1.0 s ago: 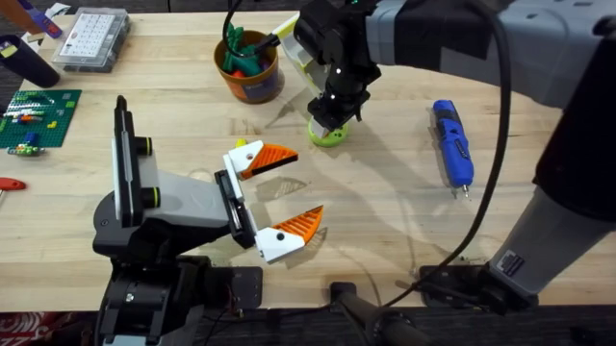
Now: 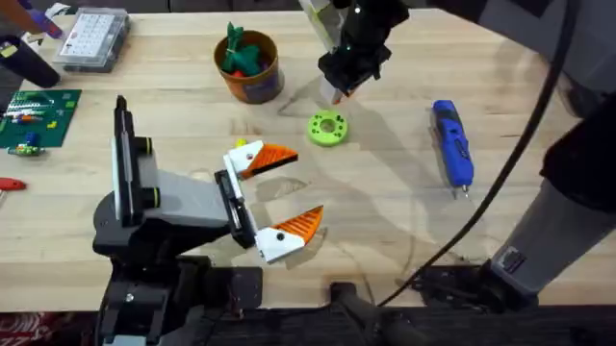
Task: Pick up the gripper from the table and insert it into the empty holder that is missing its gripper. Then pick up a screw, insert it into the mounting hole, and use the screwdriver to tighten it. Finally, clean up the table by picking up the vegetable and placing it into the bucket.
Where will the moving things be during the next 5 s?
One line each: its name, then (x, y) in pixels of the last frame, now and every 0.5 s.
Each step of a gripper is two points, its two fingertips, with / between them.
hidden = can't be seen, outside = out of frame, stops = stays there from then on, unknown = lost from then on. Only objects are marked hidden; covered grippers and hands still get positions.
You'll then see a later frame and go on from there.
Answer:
robot's right gripper: (338, 98)/(345, 93) (348, 93)/(355, 88) (339, 106)/(345, 102) (339, 116)/(345, 112) (337, 114)/(344, 110) (336, 119)/(342, 115) (336, 119)/(342, 115) stops

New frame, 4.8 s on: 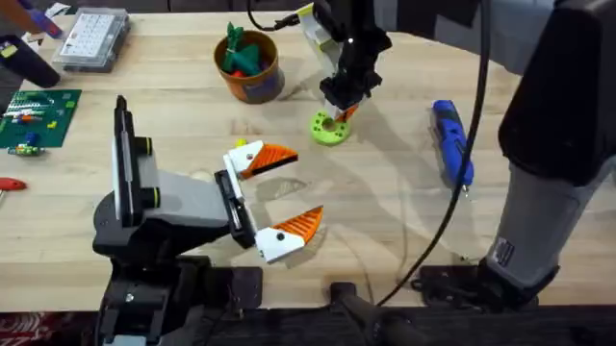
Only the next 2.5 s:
small black screw: (341, 120) (341, 120) (338, 104) (350, 72) (372, 69) hidden
robot's right gripper: (341, 118)/(341, 118) (341, 118)/(341, 118) (338, 98)/(338, 98) (348, 66)/(348, 66) (383, 55)/(383, 55) (349, 88)/(349, 88)

